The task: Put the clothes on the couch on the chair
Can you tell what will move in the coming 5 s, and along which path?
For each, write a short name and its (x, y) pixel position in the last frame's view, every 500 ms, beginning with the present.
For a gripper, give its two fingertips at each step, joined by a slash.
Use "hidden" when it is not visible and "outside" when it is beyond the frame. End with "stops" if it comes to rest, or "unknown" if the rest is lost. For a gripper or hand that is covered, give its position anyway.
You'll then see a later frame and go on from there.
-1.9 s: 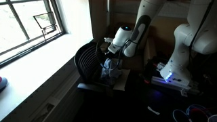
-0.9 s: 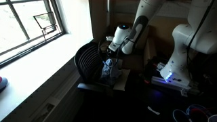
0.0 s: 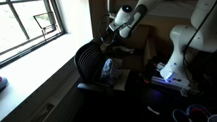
robot gripper: (106, 36)/(113, 39) (117, 24)/(123, 26) (120, 25)/(126, 27) (123, 28)/(130, 30) (129, 34)/(136, 35) (130, 38)/(137, 38) (131, 42)/(137, 41) (130, 44)/(136, 43) (129, 48)/(135, 47) (128, 51)/(134, 50) (129, 51)/(135, 49)

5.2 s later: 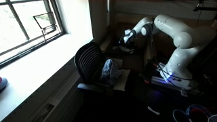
robot gripper: (131, 51)/(136, 49) (134, 51)/(139, 48) (131, 51)/(136, 49) (126, 49)/(132, 48) (126, 48)/(132, 47) (129, 46)/(135, 46) (131, 46)/(137, 46) (133, 47)/(139, 47) (133, 50)/(138, 49) (126, 48)/(132, 46) (124, 49)/(130, 47)

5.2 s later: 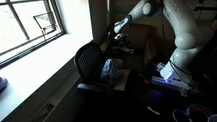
robot gripper: (123, 49)/(130, 47) (120, 51)/(128, 49) (114, 48)/(122, 47) (118, 47)/(127, 44) (118, 50)/(128, 47) (114, 59)/(125, 56) (112, 64)/(123, 63) (113, 66)/(123, 67) (113, 68)/(120, 68) (109, 69)/(112, 66) (107, 66)/(111, 63)

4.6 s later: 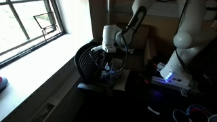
blue striped shirt: (110, 72) (110, 72) (110, 72) (110, 72) (110, 72) (110, 72) (110, 72) (106, 69) (101, 65) (94, 63) (85, 48)
robot gripper: (107, 69)/(111, 65) (107, 65)/(111, 62) (106, 62)/(112, 61) (107, 61)/(114, 61) (110, 69)/(120, 69) (109, 68)/(115, 69) (108, 66)/(109, 66) (99, 56)/(101, 57) (91, 45)/(93, 46) (87, 37)/(89, 38) (77, 12)/(80, 13)

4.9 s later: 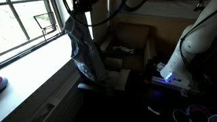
blue striped shirt: (85, 49) (79, 40) (64, 27) (67, 22) (72, 17) (73, 15) (73, 12) (79, 18) (85, 24) (86, 26) (80, 28)

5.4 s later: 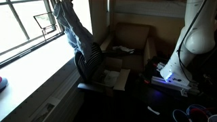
blue striped shirt: (75, 30) (62, 26) (37, 34) (31, 38) (58, 24) (74, 17) (74, 18) (73, 24) (79, 32) (88, 29) (88, 32)
robot gripper: (63, 2)/(66, 2) outside outside outside outside outside outside outside (71, 3)/(74, 4) outside (84, 2)/(86, 3)

